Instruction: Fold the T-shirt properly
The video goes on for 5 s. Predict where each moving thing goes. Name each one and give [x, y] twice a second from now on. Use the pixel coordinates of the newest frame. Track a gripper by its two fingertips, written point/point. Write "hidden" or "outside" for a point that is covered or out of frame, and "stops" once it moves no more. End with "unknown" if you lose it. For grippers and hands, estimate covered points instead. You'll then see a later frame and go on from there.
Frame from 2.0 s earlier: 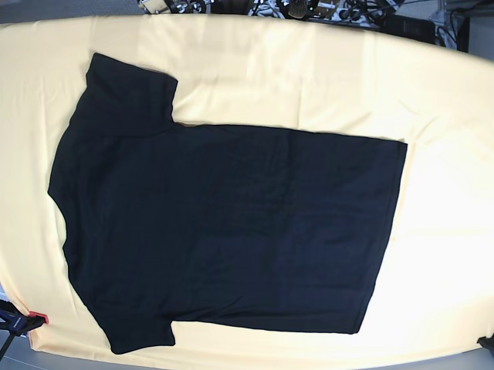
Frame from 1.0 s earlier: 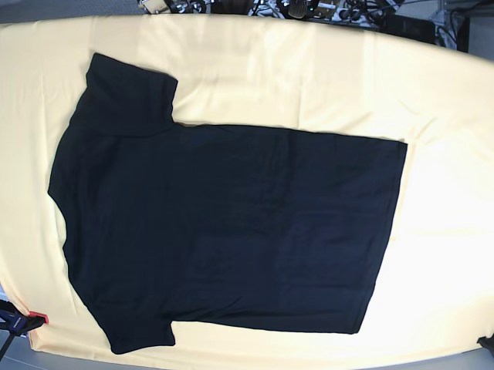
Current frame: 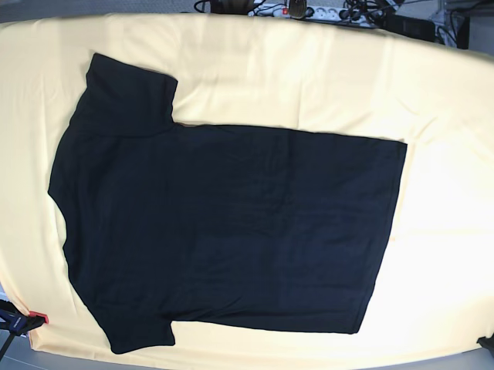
dark navy T-shirt: [211, 218] [211, 218] [211, 218] [211, 218] [211, 219] [211, 220] [211, 218] [212, 200] [208, 172] [213, 171] [218, 170]
robot's left gripper: outside outside [375, 71]/[375, 70] [394, 132]/[381, 101] [375, 165]/[369, 135] [370, 166]/[370, 164] [371, 166]/[370, 164] [374, 136]/[374, 134] [380, 93]/[380, 91] [394, 50]/[394, 49] [358, 143]/[358, 141]
robot's right gripper: outside outside [100, 65]/[99, 66] [145, 87]/[144, 88] [159, 81]/[158, 82] [168, 61]/[145, 82] [125, 90]/[123, 92] [98, 70]/[96, 72] [94, 13]/[92, 14] [92, 16]/[90, 17] [107, 116]/[105, 118]

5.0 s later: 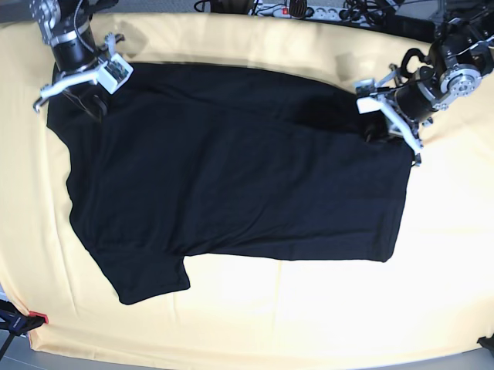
dark navy T-shirt: [218, 170] [220, 179] [221, 183] [221, 183] [221, 183] [221, 185] [221, 185] [221, 185] [219, 185] [216, 169] [213, 143]
robot's left gripper: [358, 143]/[358, 141] [369, 172]/[368, 171] [373, 183]/[364, 172] [368, 139]/[364, 114] [370, 143]/[365, 118] [379, 163]/[379, 162] [399, 145]/[395, 115] [391, 151]/[387, 130] [381, 142]/[380, 139] [391, 124]/[391, 121] [389, 76]/[390, 73]
robot's right gripper: [107, 116]/[105, 118] [98, 148]/[96, 149] [100, 150]/[73, 169] [123, 97]/[98, 124] [103, 90]/[87, 107] [92, 110]/[83, 119] [94, 104]/[76, 121] [92, 106]/[74, 123] [84, 113]/[82, 115] [70, 102]/[68, 105] [73, 68]/[70, 71]

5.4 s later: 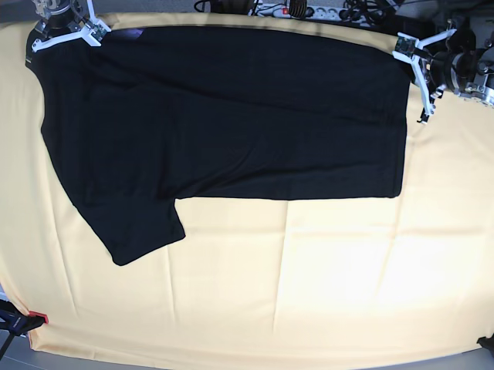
dark navy T-shirt: [210, 122] [211, 118] [211, 118] [211, 118] [211, 118] [211, 118] [211, 119] [215, 127] [216, 129] [216, 129] [218, 139]
robot's left gripper: [395, 66]/[396, 62] [391, 60]/[398, 35] [393, 61]/[399, 36] [394, 149]/[385, 124] [449, 201]/[427, 194] [410, 183]/[398, 185] [369, 188]/[364, 187] [375, 216]/[375, 216] [365, 220]/[364, 220] [364, 215]/[364, 215] [370, 238]/[370, 237]
robot's right gripper: [68, 36]/[66, 39] [66, 43]/[44, 66] [48, 39]/[24, 61] [43, 106]/[14, 123] [36, 141]/[6, 154] [36, 151]/[6, 164] [42, 154]/[12, 167] [48, 193]/[30, 197] [84, 203]/[69, 203] [98, 205]/[87, 205] [86, 221]/[84, 221]

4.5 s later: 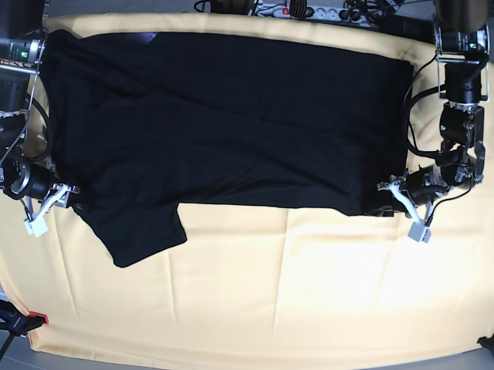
dark navy T-shirt: [216, 129] [218, 139] [214, 151] [212, 155] [208, 144] [204, 133] [202, 127] stops
robot's left gripper: [364, 215]/[364, 215] [370, 238]/[370, 237] [359, 268]/[358, 268] [355, 231]/[355, 231] [375, 211]/[374, 211] [387, 202]/[387, 202] [373, 166]/[369, 161] [378, 171]/[366, 157] stops
robot's right gripper: [98, 205]/[87, 205] [86, 221]/[84, 221] [77, 235]/[75, 235] [80, 217]/[78, 218] [69, 202]/[67, 203] [62, 188]/[60, 189] [64, 180]/[55, 186] [77, 210]/[54, 221] [103, 207]/[82, 208] [107, 210]/[106, 211] [133, 181]/[132, 182]

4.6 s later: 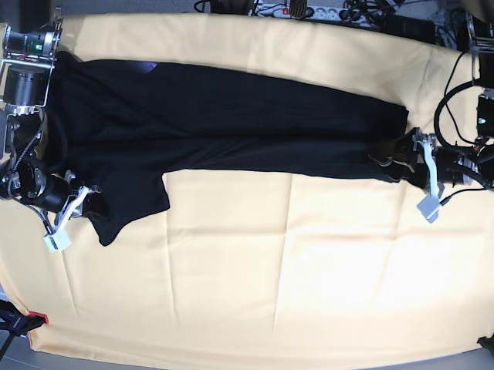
dark navy T-shirt: [201, 126] [203, 124] [206, 122] [207, 121] [207, 121] [208, 121] [208, 123] [208, 123] [227, 124] [270, 129] [249, 124]
robot's left gripper: [377, 171]/[365, 157] [378, 171]/[365, 156] [377, 171]/[365, 156] [384, 171]/[372, 156] [416, 173]/[403, 158] [443, 192]/[428, 180] [408, 154]/[391, 150] [368, 144]/[367, 144] [385, 153]/[384, 152] [441, 165]/[439, 165] [382, 161]/[380, 160]
robot's right gripper: [110, 216]/[109, 216] [133, 168]/[132, 169] [120, 120]/[119, 122] [101, 107]/[100, 109] [103, 97]/[90, 120] [121, 121]/[120, 121] [122, 116]/[122, 116] [123, 116]/[122, 117] [144, 159]/[128, 172] [104, 175]/[86, 186] [142, 165]/[126, 175]

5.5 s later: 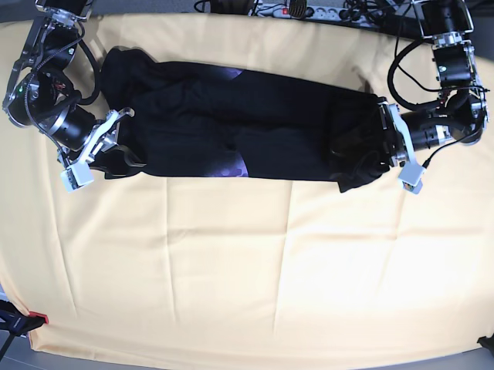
dark navy T-shirt: [237, 123] [234, 125] [234, 125] [234, 125] [234, 125] [234, 124] [237, 125] [204, 131] [211, 131] [218, 131] [231, 142]
robot's left gripper: [331, 156]/[330, 154] [318, 158]/[307, 145] [335, 163]/[335, 163] [335, 157]/[335, 157] [332, 153]/[332, 153] [332, 151]/[332, 151] [332, 151]/[331, 151] [370, 169]/[370, 169] [374, 168]/[374, 168] [372, 161]/[372, 161] [371, 161]/[371, 161]
robot's right gripper: [147, 164]/[130, 174] [147, 164]/[130, 174] [135, 175]/[116, 186] [119, 103]/[90, 109] [133, 112]/[110, 113] [150, 116]/[134, 118] [162, 120]/[160, 121] [107, 143]/[104, 144] [93, 160]/[89, 162] [224, 146]/[220, 148] [325, 125]/[302, 161]

